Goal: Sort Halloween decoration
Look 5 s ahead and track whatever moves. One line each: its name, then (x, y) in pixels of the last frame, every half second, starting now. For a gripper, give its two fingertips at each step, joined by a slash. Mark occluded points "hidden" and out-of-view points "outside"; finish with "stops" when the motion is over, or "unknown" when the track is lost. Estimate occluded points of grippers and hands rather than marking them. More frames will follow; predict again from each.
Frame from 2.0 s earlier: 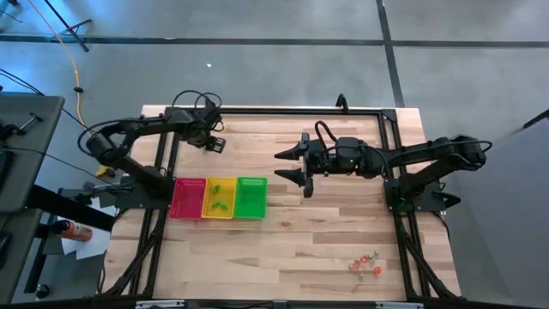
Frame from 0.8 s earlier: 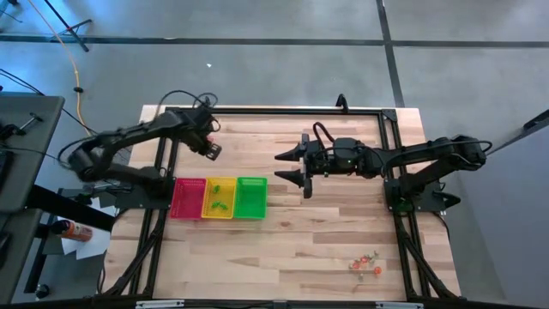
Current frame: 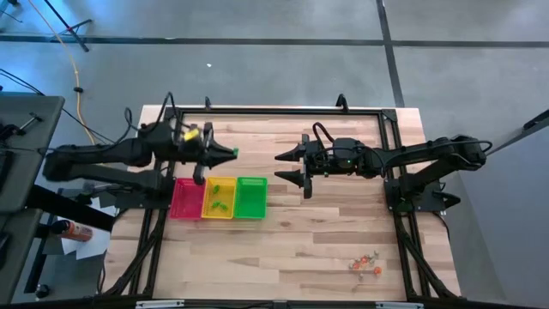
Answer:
small green toy: (235, 151) (237, 158) (238, 157) hidden hidden (222, 191) stops
robot's left gripper: (237, 155)/(236, 156) (238, 160)/(238, 161) (238, 159)/(238, 160) (218, 190)/(218, 190) (220, 193)/(222, 194) (231, 177)/(236, 182) (253, 139)/(254, 151) (253, 142)/(254, 154) (253, 142)/(254, 154) (236, 129)/(241, 134) (198, 135)/(206, 137)
robot's right gripper: (275, 173)/(275, 159) (275, 173)/(275, 159) (275, 173)/(275, 159) (275, 174)/(275, 160) (275, 175)/(276, 161) (275, 175)/(276, 161) (275, 172)/(275, 158) (275, 172)/(275, 157) (275, 172)/(275, 157) (275, 157)/(279, 144) (283, 143)/(291, 131)

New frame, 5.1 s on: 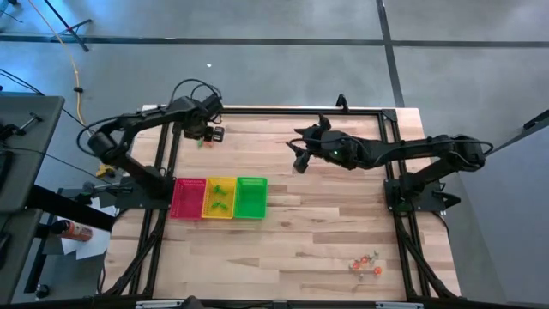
small green toy: (200, 142) hidden hidden hidden hidden (248, 125) (242, 148) (236, 159) (231, 170) (220, 183) hidden
robot's left gripper: (196, 139)/(204, 140) (197, 145)/(202, 146) (196, 144)/(200, 144) (195, 141)/(196, 141) (213, 124)/(213, 124) (253, 129)/(253, 129) (238, 154)/(238, 155) (233, 159)/(233, 159) (233, 159)/(233, 159) (214, 191)/(214, 192) (218, 199)/(218, 200)
robot's right gripper: (287, 142)/(294, 131) (292, 136)/(300, 126) (292, 136)/(300, 126) (292, 136)/(300, 126) (288, 138)/(295, 128) (279, 150)/(281, 138) (276, 156)/(276, 144) (276, 171)/(275, 158) stops

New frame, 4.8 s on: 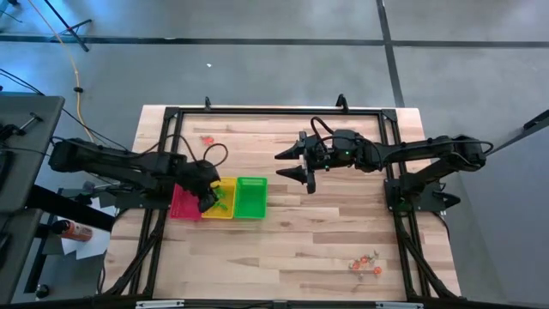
robot's left gripper: (215, 198)/(215, 199) (217, 199)/(219, 202) (230, 183)/(233, 190) (242, 135)/(243, 145) stops
robot's right gripper: (276, 172)/(275, 158) (276, 172)/(275, 159) (276, 172)/(275, 159) (276, 168)/(275, 155) (276, 169)/(275, 155) (276, 171)/(275, 159) (318, 241)/(322, 232) (351, 277)/(363, 272) (348, 275)/(361, 270) (353, 269)/(365, 264) (352, 269)/(365, 266)

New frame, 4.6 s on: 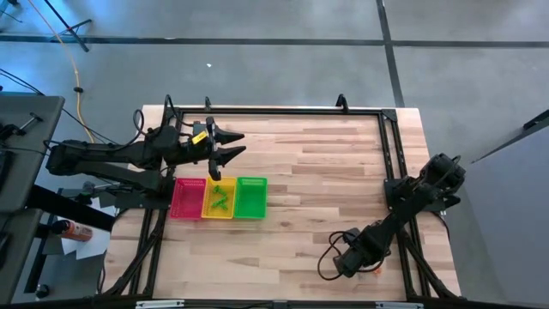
small orange pumpkin toy: hidden hidden hidden hidden hidden hidden hidden (289, 201) (285, 192) (279, 178) (272, 164)
robot's right gripper: (352, 268)/(365, 264) (352, 270)/(365, 266) (352, 271)/(365, 267) (349, 274)/(362, 270) (352, 271)/(360, 269) (353, 271)/(358, 269) (347, 267)/(351, 265) (305, 224)/(308, 220) (273, 173)/(274, 168) (272, 162)/(273, 157) (270, 163)/(271, 158)

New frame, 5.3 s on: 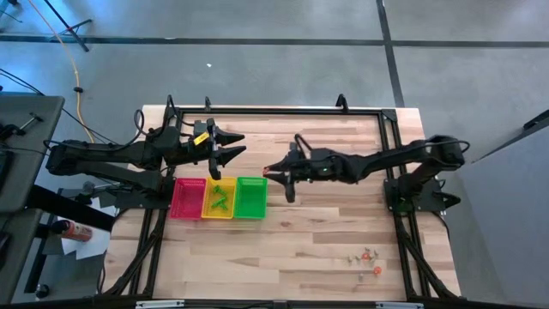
small orange pumpkin toy: (266, 171) (262, 184) (256, 190) hidden hidden (245, 188) stops
robot's left gripper: (244, 137)/(246, 146) (244, 137)/(246, 146) (244, 137)/(246, 146) (244, 137)/(246, 146) (244, 137)/(246, 146) (244, 137)/(246, 147) (244, 137)/(246, 146) (247, 153)/(246, 163) (238, 148)/(241, 155) (213, 135)/(221, 139) (206, 138)/(214, 141)
robot's right gripper: (263, 175)/(264, 171) (260, 189)/(261, 185) (254, 195)/(255, 191) (250, 197)/(251, 193) (254, 200)/(254, 195) (289, 195)/(289, 190) (307, 164)/(307, 160) (310, 159)/(310, 155) (310, 159)/(310, 154) (310, 152)/(310, 149) (310, 151)/(311, 148)

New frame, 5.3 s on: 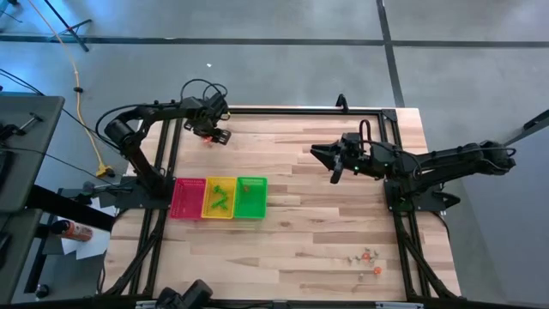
small orange pumpkin toy: (209, 141) (209, 141) hidden hidden hidden (248, 137) (248, 158) (247, 159) (249, 162) (256, 178) hidden
robot's left gripper: (207, 138)/(215, 141) (210, 141)/(215, 143) (211, 143)/(215, 145) (213, 138)/(215, 140) (229, 120)/(231, 121) (249, 129)/(250, 131) (251, 158)/(250, 161) (251, 158)/(250, 162) (251, 160)/(251, 164) (256, 177)/(256, 181) (254, 191)/(255, 195)

